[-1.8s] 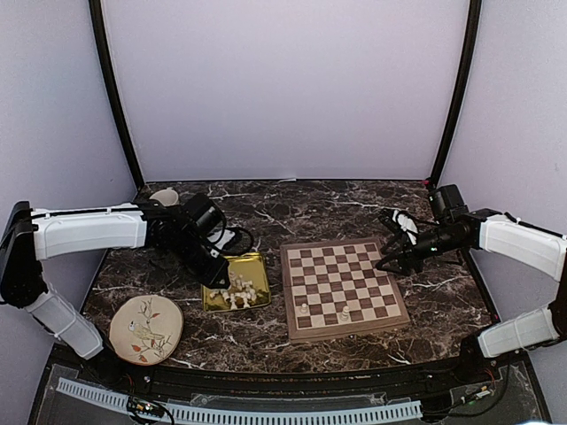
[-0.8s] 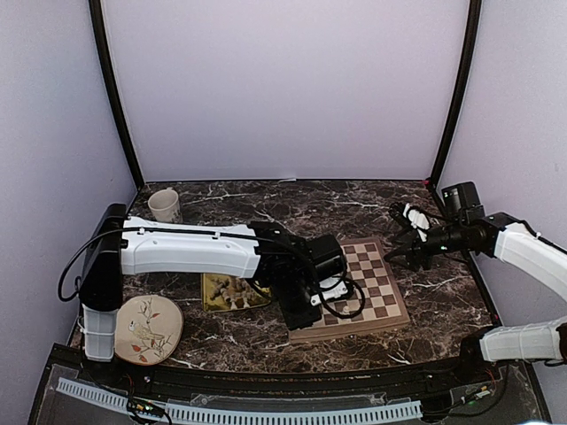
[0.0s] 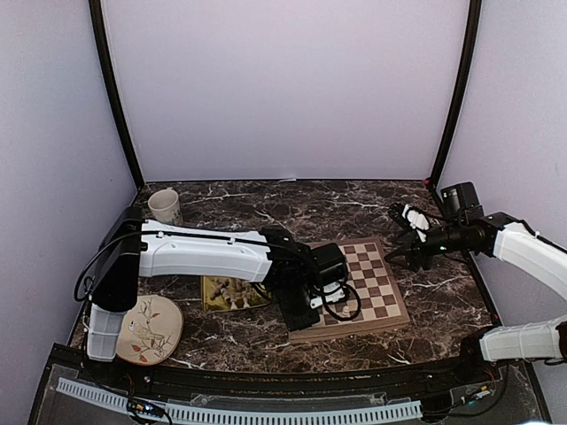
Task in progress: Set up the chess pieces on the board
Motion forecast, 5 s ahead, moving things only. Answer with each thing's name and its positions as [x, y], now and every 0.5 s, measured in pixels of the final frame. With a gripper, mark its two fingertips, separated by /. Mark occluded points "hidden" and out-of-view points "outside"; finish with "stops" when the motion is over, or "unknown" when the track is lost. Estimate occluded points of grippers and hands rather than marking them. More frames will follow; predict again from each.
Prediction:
tall white chess piece: [232, 278] [232, 278] [232, 278] [232, 278] [232, 278] [232, 278] [232, 278] [232, 278] [233, 278] [234, 276] [236, 267]
robot's left gripper: [301, 319]/[303, 323] [303, 317]/[305, 322] [302, 317]/[305, 325] [307, 303]/[312, 313] [245, 238]/[259, 248] [226, 257]/[241, 265] [227, 267]/[239, 274] [227, 273]/[235, 278] [228, 275]/[233, 278] [227, 271]/[231, 274] [230, 262]/[234, 265]
robot's right gripper: [386, 258]/[393, 242] [386, 259]/[392, 243] [386, 260]/[392, 243] [386, 260]/[392, 243] [384, 241]/[390, 224] [384, 261]/[389, 244] [385, 260]/[391, 243] stops

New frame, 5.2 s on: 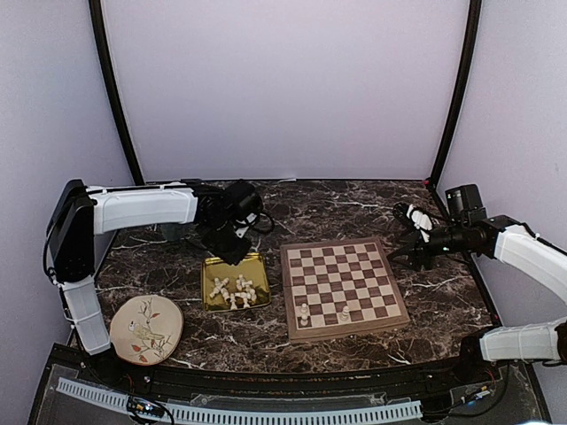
tall white chess piece: [237, 263] [299, 245] hidden hidden hidden [324, 313] [326, 314] [327, 310] [331, 301] [334, 291] [356, 294]
robot's left gripper: [232, 256]/[237, 259] [313, 259]/[317, 264] [325, 302]/[328, 308] [325, 311]/[327, 317] [326, 305]/[330, 315] [297, 251]/[306, 263] [247, 203]/[262, 211] [236, 204]/[251, 211] [236, 206]/[250, 213] stops
robot's right gripper: [389, 257]/[395, 241] [390, 256]/[397, 240] [392, 255]/[400, 238] [393, 254]/[401, 237] [392, 255]/[400, 239] [393, 241]/[399, 225] [352, 271]/[352, 251] [330, 315]/[324, 295] [323, 315]/[321, 308] [329, 298]/[328, 292] [357, 294]/[357, 288]

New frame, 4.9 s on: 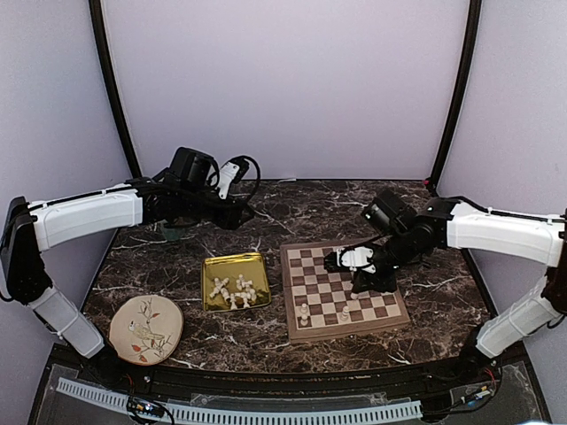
tall white chess piece: [355, 292] [358, 305] [358, 311] stops
robot's left gripper: [239, 208]/[253, 215] [240, 211]/[254, 219] [240, 211]/[254, 218] [240, 213]/[254, 220] [241, 214]/[254, 221] [237, 212]/[263, 225] [221, 199]/[252, 211] [224, 242]/[235, 247] [211, 269]/[221, 274] [213, 279]/[219, 282] [215, 277]/[218, 279]
robot's right gripper: [354, 290]/[354, 284] [361, 307]/[360, 302] [356, 309]/[355, 304] [357, 312]/[356, 306] [356, 312]/[355, 303] [360, 312]/[358, 298] [376, 269]/[377, 256] [384, 263]/[388, 250] stops

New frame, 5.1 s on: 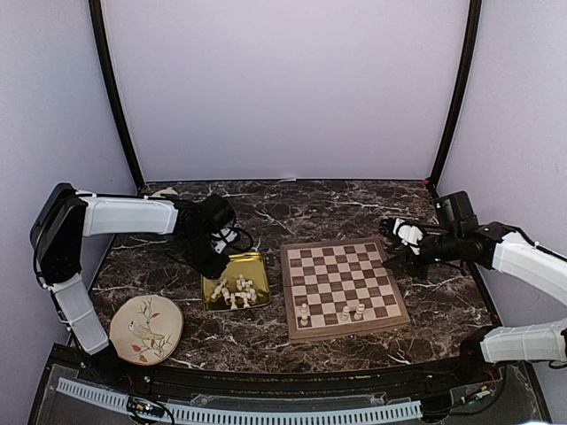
robot's left gripper: [215, 275]/[218, 277] [260, 273]/[262, 276] [304, 288]/[305, 292] [319, 299]/[319, 303] [317, 306]/[317, 310] [315, 308]/[316, 313] [316, 307]/[316, 313] [317, 304]/[318, 312] [317, 277]/[319, 287] [233, 238]/[240, 245] [211, 226]/[219, 230]
robot's right gripper: [384, 264]/[388, 251] [384, 265]/[388, 252] [384, 265]/[388, 252] [385, 264]/[389, 251] [385, 264]/[389, 251] [385, 264]/[389, 251] [385, 265]/[389, 252] [385, 265]/[389, 252] [384, 266]/[389, 254] [369, 261]/[371, 248] [335, 293]/[335, 288]

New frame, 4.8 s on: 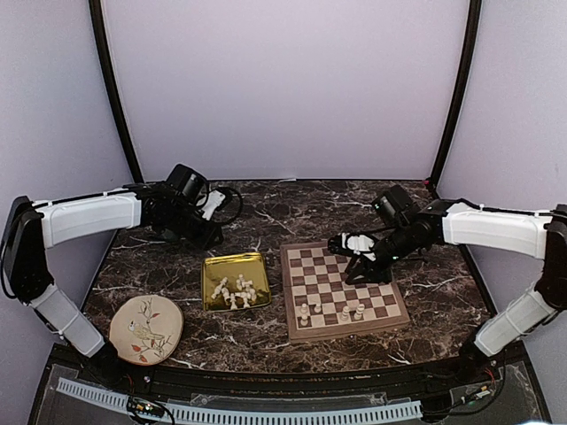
robot's left gripper: [215, 236]/[223, 241] [209, 220]/[217, 224] [207, 218]/[216, 223] [208, 218]/[216, 223] [210, 223]/[219, 227] [240, 256]/[248, 260] [238, 273]/[247, 278] [241, 271]/[248, 276] [240, 274]/[243, 277] [239, 275]/[243, 279] [241, 270]/[244, 272]
robot's right gripper: [347, 282]/[347, 273] [330, 303]/[330, 301] [323, 308]/[323, 307] [323, 308]/[323, 307] [337, 289]/[337, 287] [379, 267]/[381, 259] [376, 266]/[379, 258] [376, 269]/[378, 261] stops

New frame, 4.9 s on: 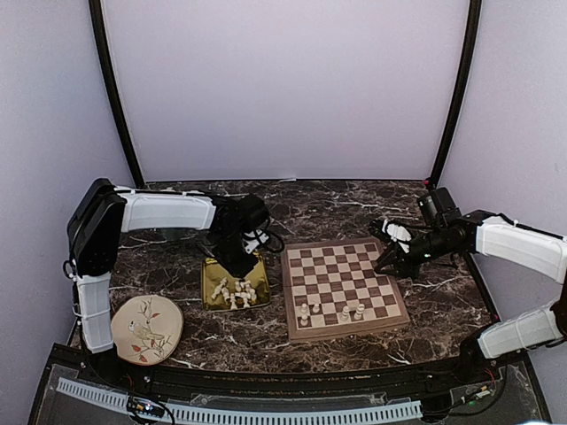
white chess pawn: hidden hidden hidden hidden hidden hidden [312, 289] [312, 289] [313, 287] [322, 288] [327, 297]
robot's left gripper: [239, 274]/[242, 276] [255, 253]/[257, 254] [307, 264]/[309, 267] [311, 285]/[315, 291] [309, 266]/[315, 276] [245, 201]/[255, 208] [226, 192]/[237, 198] [228, 191]/[239, 197] [232, 197]/[242, 203] [233, 199]/[243, 206] [234, 202]/[245, 208]
robot's right gripper: [376, 270]/[378, 262] [376, 271]/[379, 263] [382, 266]/[385, 259] [383, 265]/[387, 257] [382, 259]/[385, 251] [346, 255]/[347, 244] [322, 281]/[322, 268] [312, 290]/[312, 279] [311, 289]/[311, 282] [320, 288]/[320, 284] [327, 297]/[327, 294]

